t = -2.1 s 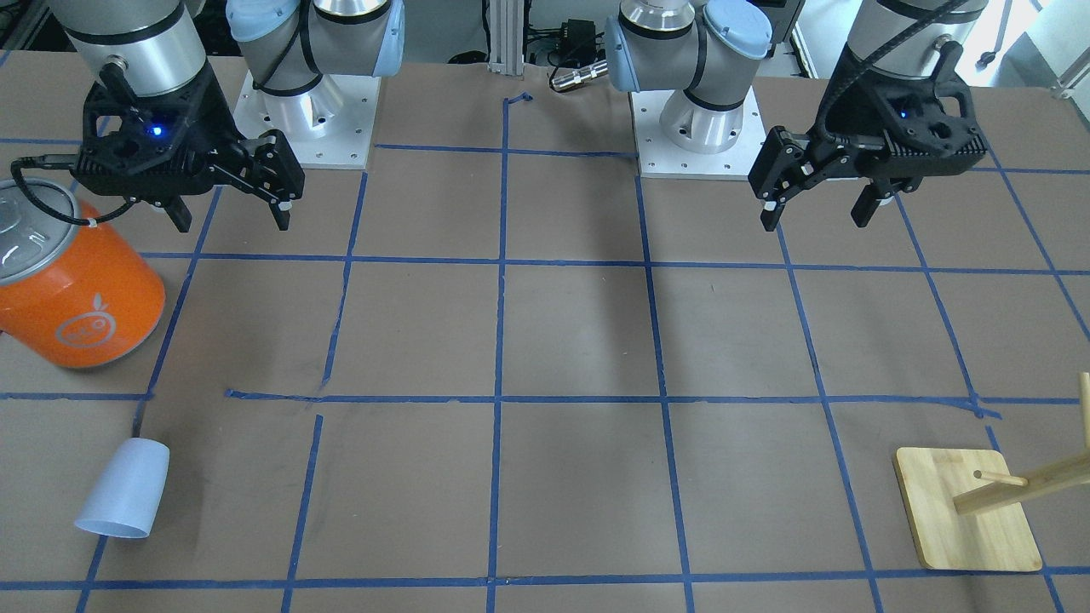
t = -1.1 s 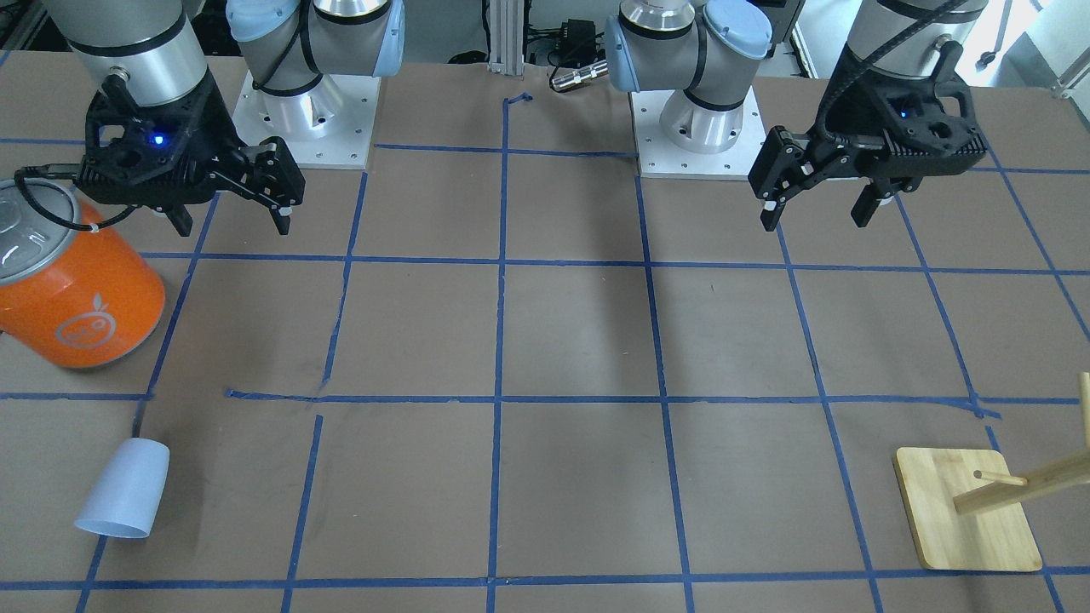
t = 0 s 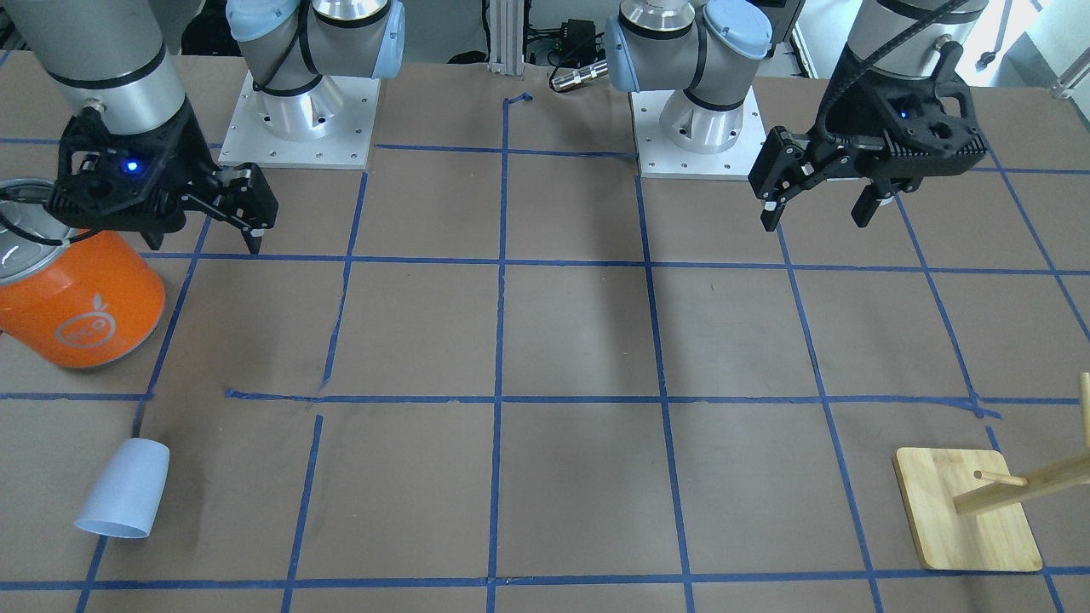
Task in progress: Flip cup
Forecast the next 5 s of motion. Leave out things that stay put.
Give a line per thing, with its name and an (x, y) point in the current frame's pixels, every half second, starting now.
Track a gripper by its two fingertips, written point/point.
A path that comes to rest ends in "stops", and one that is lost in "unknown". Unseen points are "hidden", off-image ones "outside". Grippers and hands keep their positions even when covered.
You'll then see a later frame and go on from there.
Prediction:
light blue cup: (124, 489) (124, 489) (124, 489) (124, 489) (128, 491) (152, 505) (176, 520) (221, 531) (418, 512) (481, 476) (544, 441)
robot's right gripper: (222, 265)/(132, 254) (186, 367)/(104, 348) (190, 439)/(113, 422) (175, 461)/(104, 443) (170, 479)/(99, 463) (171, 483)/(102, 469) (163, 485)/(104, 477) (257, 496)/(191, 511) (411, 477)/(369, 517) (499, 445)/(493, 493) (534, 425)/(540, 469)

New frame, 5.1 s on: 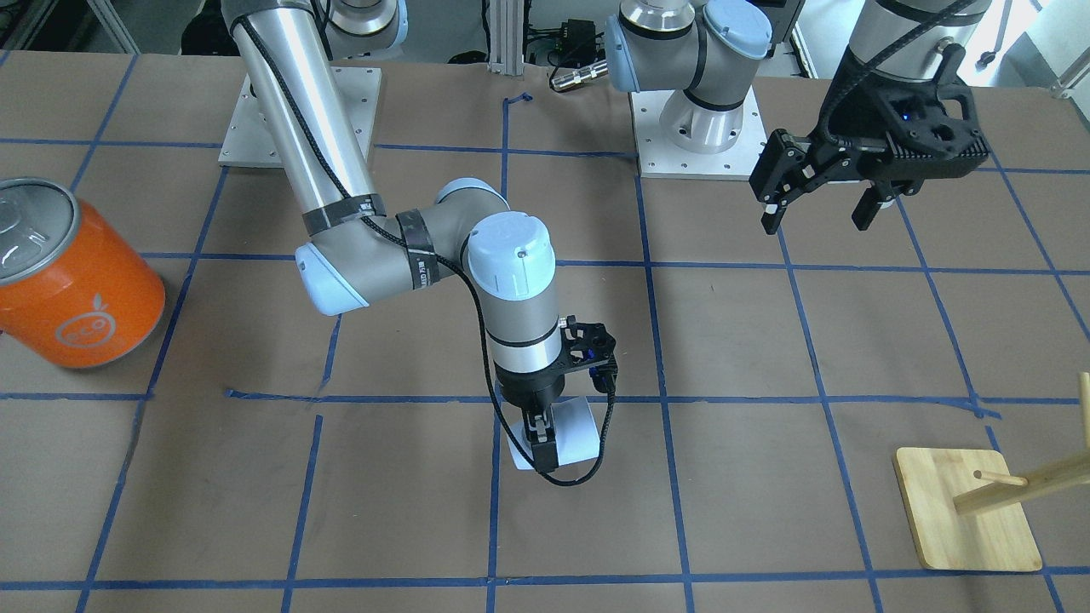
light blue cup: (555, 434) (574, 423) (576, 422) (576, 423) (576, 425) (576, 426) (576, 426) (576, 426) (574, 427) (609, 441) (688, 469)
robot's left gripper: (853, 225)/(770, 230) (852, 224)/(769, 228) (851, 223)/(768, 227) (851, 223)/(768, 228) (850, 224)/(768, 229) (838, 262)/(764, 263) (733, 359)/(681, 353) (648, 394)/(615, 388) (608, 414)/(584, 408) (589, 418)/(586, 418) (635, 449)/(632, 449)
robot's right gripper: (538, 422)/(545, 466) (558, 410)/(567, 453) (559, 408)/(567, 450) (557, 404)/(563, 448) (555, 399)/(560, 452) (535, 399)/(528, 454) (457, 422)/(390, 467) (323, 409)/(230, 414) (261, 277)/(171, 266) (278, 257)/(192, 246) (297, 255)/(213, 247)

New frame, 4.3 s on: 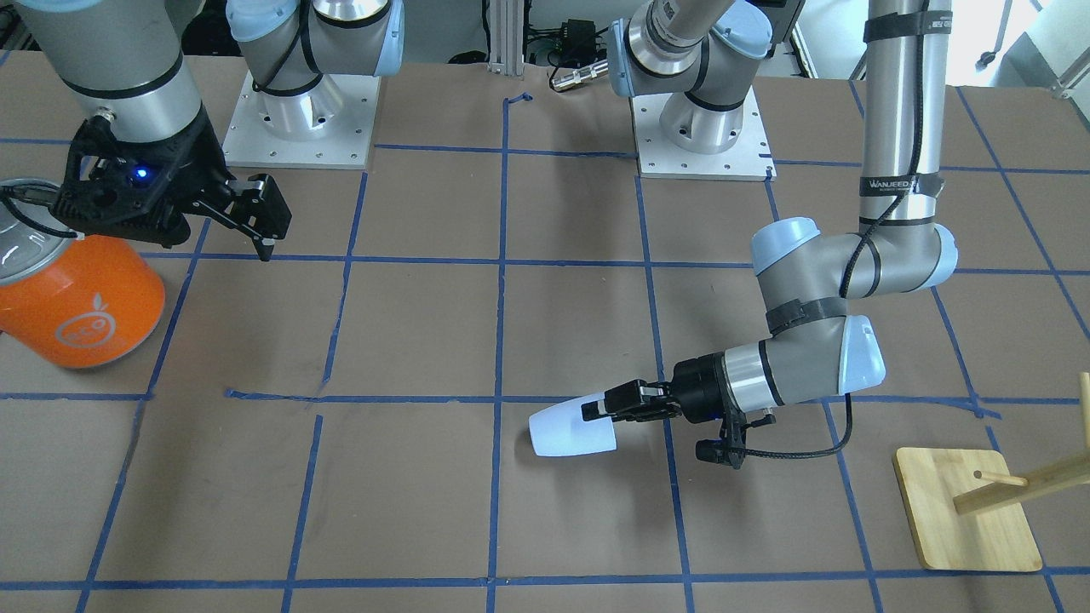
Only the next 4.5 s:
light blue cup: (572, 427) (651, 456) (730, 484) (769, 494) stops
robot's left gripper: (594, 416)/(581, 413) (598, 428)/(596, 428) (718, 476)/(716, 477) (772, 485)/(768, 485) (761, 475)/(757, 475) (774, 473)/(746, 471) (827, 441)/(745, 434) (831, 294)/(743, 287) (812, 232)/(727, 231) (836, 257)/(745, 257)
robot's right gripper: (266, 254)/(178, 242) (294, 257)/(210, 248) (296, 255)/(213, 246) stops

